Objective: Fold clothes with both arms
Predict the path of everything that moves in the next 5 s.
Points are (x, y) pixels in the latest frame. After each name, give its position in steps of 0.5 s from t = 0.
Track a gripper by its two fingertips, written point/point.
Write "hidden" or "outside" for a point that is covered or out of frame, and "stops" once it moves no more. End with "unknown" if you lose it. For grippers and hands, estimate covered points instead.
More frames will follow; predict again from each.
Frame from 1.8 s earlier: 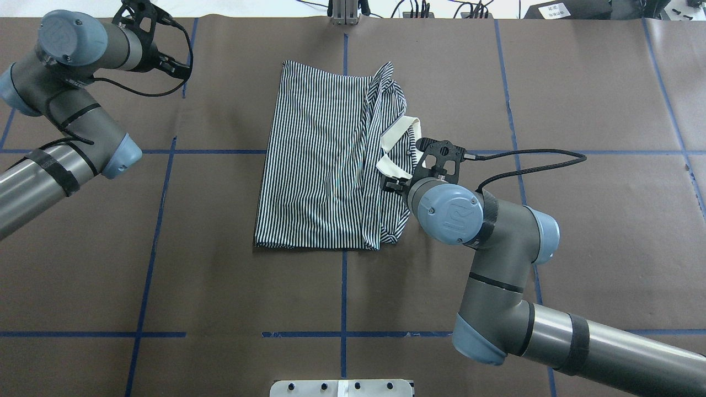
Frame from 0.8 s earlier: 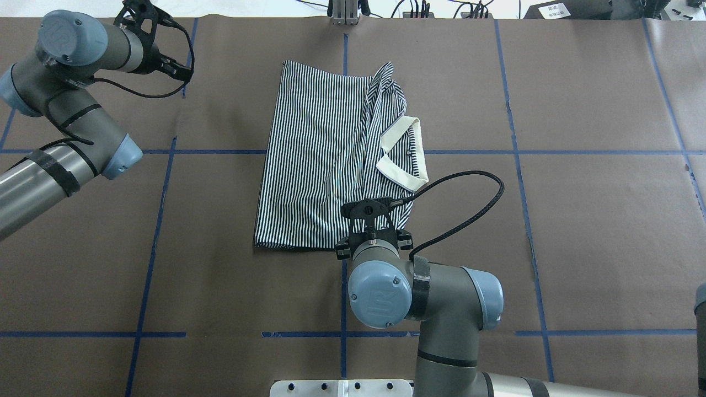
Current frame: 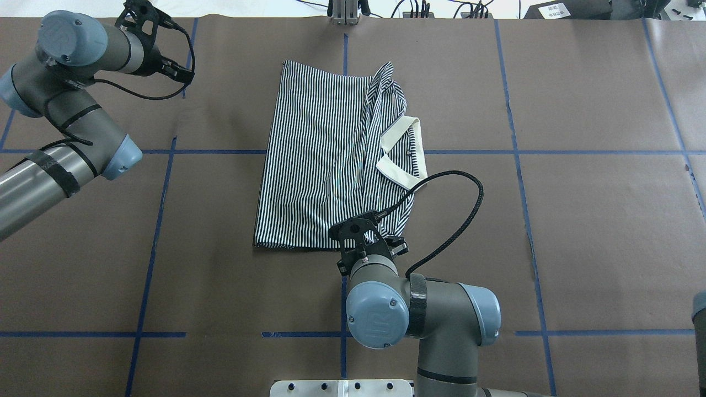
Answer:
robot's left gripper: (157, 56)/(190, 75) (158, 57)/(191, 76) (163, 63)/(196, 81) (164, 72)/(197, 89) (165, 73)/(198, 91) (167, 75)/(200, 92) (178, 78)/(211, 94) (209, 118)/(242, 125) (245, 196)/(279, 195) (260, 219)/(284, 216) (265, 228)/(289, 226)
robot's right gripper: (366, 244)/(375, 240) (364, 236)/(365, 236) (359, 213)/(360, 213) (373, 186)/(373, 186) (393, 186)/(394, 186) (396, 230)/(397, 230) (382, 228)/(409, 230) (382, 200)/(423, 210) (387, 190)/(428, 202) stops

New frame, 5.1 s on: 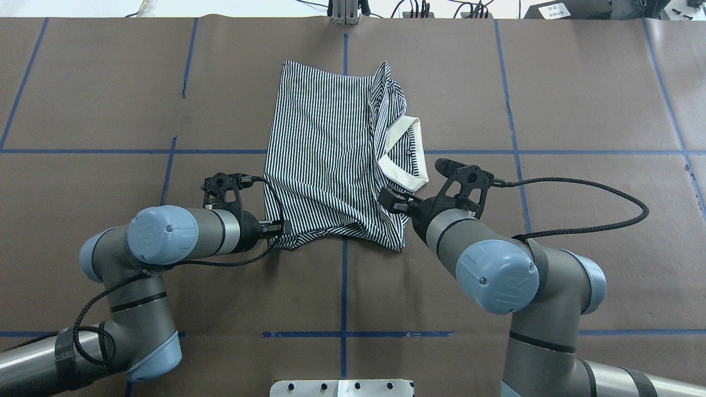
striped shirt with white collar: (336, 157) (336, 157) (333, 160) (329, 164) (329, 164) (329, 164) (329, 164) (329, 164) (329, 168) (329, 183) (329, 199)
robot's left gripper: (267, 230)/(289, 228) (278, 230)/(279, 230) (256, 236)/(257, 236) (250, 238)/(250, 238) (250, 238)/(250, 238) (251, 238)/(251, 238) (252, 238)/(253, 238) (253, 238)/(253, 238) (253, 238)/(253, 238) (256, 238)/(257, 238) (252, 246)/(252, 246)
robot's right gripper: (389, 190)/(430, 201) (390, 190)/(431, 202) (391, 196)/(429, 210) (381, 202)/(411, 219) (368, 213)/(395, 232) (365, 227)/(392, 246) (361, 234)/(386, 250) (362, 242)/(384, 257) (370, 248)/(375, 251) (374, 243)/(375, 243) (403, 253)/(404, 254)

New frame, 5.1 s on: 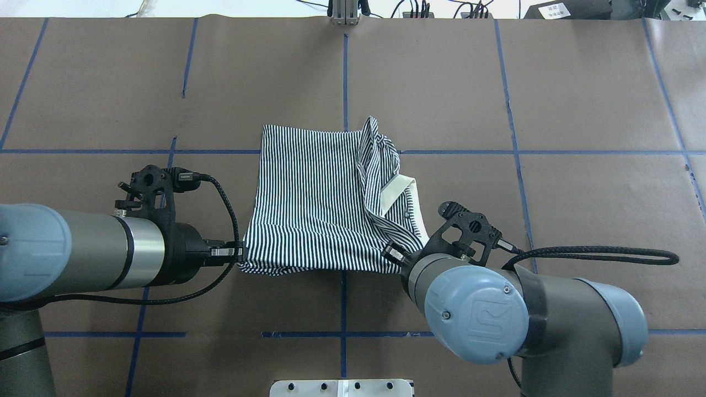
striped shirt with white collar: (329, 203) (330, 204) (330, 205) (331, 204) (330, 201) (329, 198) (329, 198) (329, 198) (332, 195) (340, 188) (344, 184)
robot's left gripper: (246, 251)/(246, 251) (254, 253)/(255, 253) (255, 218)/(255, 218) (255, 178)/(255, 178) (260, 160)/(260, 160) (259, 161)/(260, 161) (238, 145)/(261, 150) (210, 130)/(248, 141) stops
robot's right gripper: (409, 262)/(410, 262) (407, 263)/(408, 264) (401, 208)/(402, 209) (380, 172)/(381, 173) (383, 163)/(383, 164) (385, 165)/(386, 166) (366, 149)/(387, 160) (341, 166)/(380, 178) (349, 190)/(388, 194) (362, 168)/(399, 171) (392, 121)/(429, 123)

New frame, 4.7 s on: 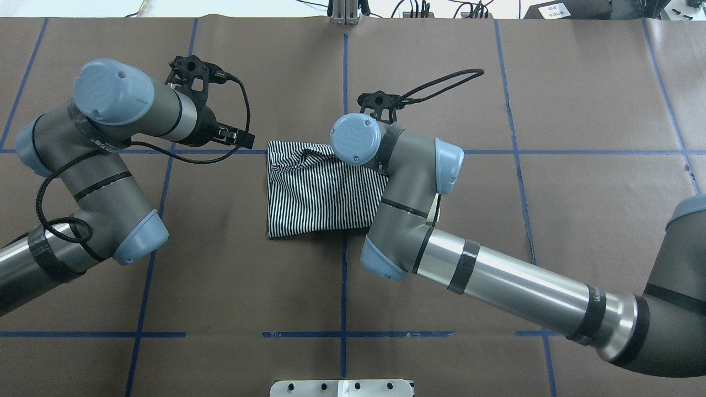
robot's left gripper: (211, 133)/(249, 143) (214, 140)/(253, 148) (244, 165)/(282, 172) (257, 179)/(295, 185) (246, 154)/(283, 159) (205, 102)/(242, 111) (201, 93)/(239, 106) (102, 81)/(145, 107) outside/(1, 125) outside outside
robot's right gripper: (373, 150)/(410, 153) (397, 103)/(435, 106) (396, 91)/(435, 95) (399, 93)/(439, 96) (401, 94)/(441, 97) (409, 98)/(449, 101) (445, 97)/(486, 96) (585, 115)/(629, 103) outside outside outside

